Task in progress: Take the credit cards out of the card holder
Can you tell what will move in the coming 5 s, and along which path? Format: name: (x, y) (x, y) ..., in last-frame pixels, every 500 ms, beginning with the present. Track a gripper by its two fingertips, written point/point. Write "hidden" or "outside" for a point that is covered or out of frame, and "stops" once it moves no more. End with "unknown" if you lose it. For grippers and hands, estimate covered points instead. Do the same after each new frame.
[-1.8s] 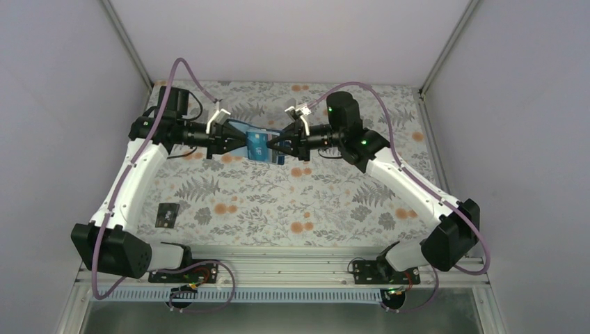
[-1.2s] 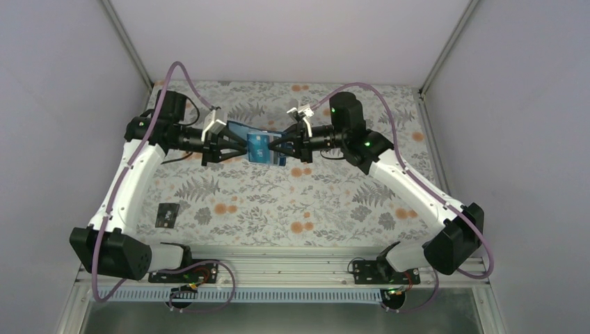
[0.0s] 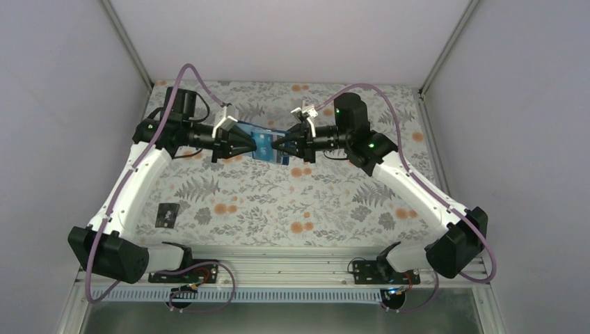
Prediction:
blue card holder: (261, 143) (262, 145) (257, 143) (255, 143) (256, 142) (257, 140) (264, 137) (276, 132) stops
blue credit card: (263, 147) (264, 148) (258, 147) (257, 146) (255, 144) (252, 142) (239, 157) (217, 187) (201, 207) (191, 214) (190, 214)
red credit card: hidden hidden hidden hidden hidden (267, 141) (273, 138) (282, 133) stops
robot's left gripper: (257, 143)/(257, 146) (257, 148)/(257, 148) (250, 145)/(250, 145) (251, 145)/(251, 145) (248, 143)/(248, 143) (243, 143)/(243, 143) (222, 142)/(222, 142) (204, 196)/(204, 196) (194, 208)/(194, 208) (183, 216)/(183, 216) (184, 215)/(184, 215)
robot's right gripper: (272, 144)/(272, 142) (273, 147)/(273, 143) (273, 148)/(274, 146) (269, 149)/(269, 148) (270, 148)/(270, 147) (273, 147)/(273, 145) (294, 129)/(295, 129) (294, 136)/(294, 135) stops

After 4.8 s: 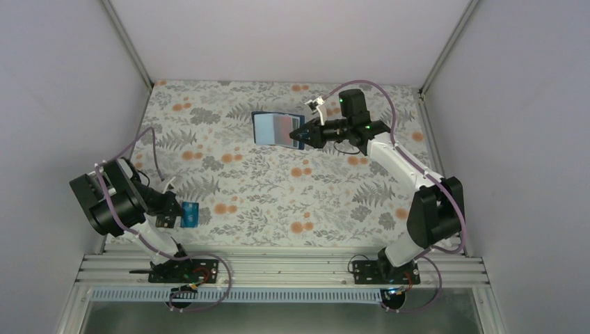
blue card holder: (278, 130) (278, 131) (278, 132) (268, 134) (260, 137) (258, 137) (257, 135) (254, 136) (254, 137) (254, 137) (257, 132)
red credit card: (283, 130) (283, 131) (282, 132) (273, 134) (265, 137) (264, 137) (262, 135) (260, 135) (259, 136) (261, 137) (262, 132)
robot's left gripper: (183, 216)/(183, 216) (181, 214)/(184, 214) (174, 185)/(186, 187) (226, 123)/(237, 140) (239, 127)/(251, 141) (246, 136)/(250, 144) (250, 142)/(250, 142) (249, 142)/(250, 144) (255, 143)/(258, 151) (256, 146)/(256, 147) (246, 136)/(249, 140)
robot's right gripper: (292, 135)/(292, 134) (292, 135)/(292, 134) (292, 136)/(292, 136) (281, 137)/(282, 137) (273, 143)/(273, 142) (272, 142)/(272, 141) (269, 138)/(270, 137) (265, 137)/(266, 137) (258, 142)/(259, 140) (263, 140)/(265, 137) (267, 134)/(268, 134)

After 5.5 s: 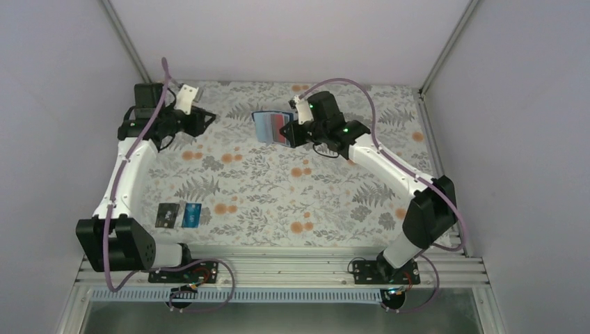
blue card holder: (274, 128) (260, 134) (254, 135) (255, 136) (257, 142) (257, 145) stops
red credit card: (277, 128) (264, 134) (258, 135) (258, 137) (260, 143) (259, 146) (261, 146) (262, 146) stops
robot's left gripper: (206, 112)/(215, 116) (259, 135)/(261, 138) (246, 130)/(248, 133) (251, 139)/(251, 139) (252, 145)/(252, 145) (250, 145)/(250, 146) (248, 142)/(248, 143) (251, 141)/(251, 141) (258, 143)/(259, 145) (259, 147)/(259, 147) (255, 147)/(255, 147)
robot's right gripper: (282, 131)/(284, 130) (268, 136)/(269, 136) (262, 137)/(263, 136) (262, 139)/(263, 138) (267, 139)/(270, 135) (268, 140)/(269, 139) (270, 140)/(270, 139) (270, 141)/(271, 140) (272, 142)/(272, 141) stops

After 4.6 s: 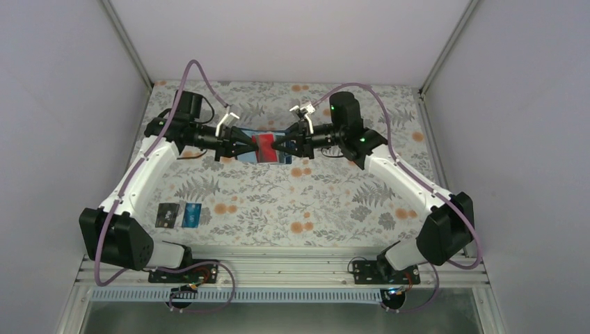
blue card holder: (263, 146) (261, 148) (264, 148) (269, 142) (276, 142) (282, 141) (288, 142) (289, 144) (290, 144) (290, 142) (291, 137)
red credit card: (265, 149) (263, 150) (258, 149) (255, 147) (248, 165) (240, 184) (229, 201) (213, 200) (197, 185) (163, 167) hidden
green credit card: hidden hidden (270, 149) (276, 144) (281, 143) (287, 143) (292, 142) (293, 144) (293, 144) (293, 142) (294, 137)
robot's left gripper: (257, 146)/(257, 146) (255, 148)/(255, 148) (252, 148)/(252, 148) (249, 147)/(249, 147) (240, 148)/(240, 148) (231, 181)/(231, 181) (222, 199)/(222, 199) (214, 203)/(214, 203) (206, 182)/(206, 182) (156, 167)/(156, 167) (160, 171)/(160, 171)
robot's right gripper: (272, 145)/(273, 141) (274, 145)/(274, 144) (278, 144)/(278, 143) (285, 139)/(285, 138) (296, 137)/(297, 137) (298, 138)/(299, 138) (301, 139)/(301, 138) (301, 141)/(302, 140) (302, 140)/(302, 140) (302, 141)/(302, 140) (303, 129)/(304, 129)

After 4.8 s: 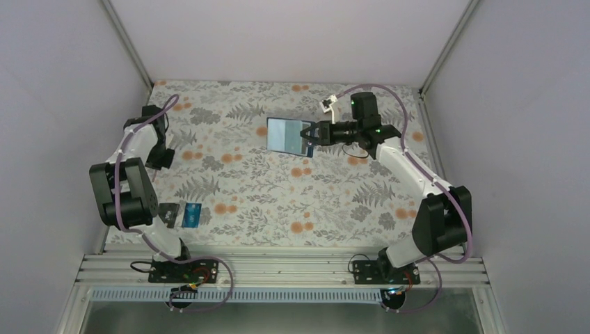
blue card holder: (290, 137) (293, 135) (294, 134) (294, 130) (294, 129) (294, 129) (292, 129) (287, 129) (274, 137) stops
green credit card: (294, 137) (295, 135) (296, 134) (297, 130) (297, 128) (296, 128) (295, 128) (291, 129) (279, 137) stops
robot's left gripper: (155, 169)/(155, 169) (167, 173)/(167, 173) (162, 166)/(186, 174) (136, 176)/(156, 179) (136, 178)/(156, 181) (137, 181)/(158, 184) (137, 181)/(159, 184) (208, 100)/(226, 118) (254, 127)/(259, 145) (260, 142)/(260, 142) (262, 144)/(262, 144)
robot's right gripper: (302, 133)/(303, 133) (304, 129)/(305, 129) (305, 130)/(306, 130) (305, 127)/(306, 127) (305, 125)/(306, 125) (305, 125)/(306, 125) (305, 126)/(305, 126) (301, 126)/(301, 125) (289, 133)/(289, 133) (286, 136)/(287, 135) (280, 130)/(281, 128)

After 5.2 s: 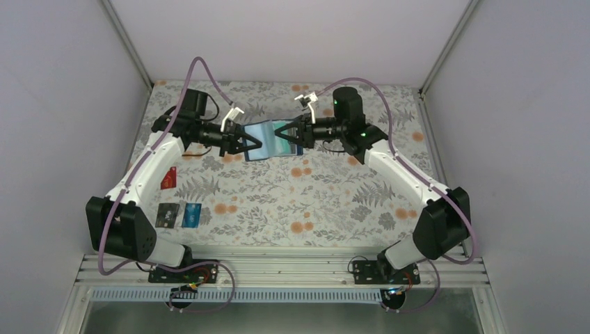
green credit card: (281, 138) (276, 140) (275, 144) (276, 147) (278, 145) (283, 140) (285, 134) (271, 138) (267, 141) stops
robot's left gripper: (262, 144)/(262, 144) (262, 135)/(264, 148) (263, 141)/(263, 141) (263, 144)/(263, 144) (262, 144)/(262, 144) (227, 122)/(233, 125) (259, 135)/(262, 140) (259, 136)/(261, 141) (260, 144)/(260, 144) stops
robot's right gripper: (275, 132)/(276, 131) (272, 134)/(272, 133) (272, 137)/(274, 134) (280, 137)/(282, 134) (281, 143)/(282, 141) (302, 130)/(303, 130) (288, 131)/(289, 131) (273, 135)/(274, 135) (272, 139)/(272, 138) (272, 140)/(273, 135) (275, 141)/(275, 140)

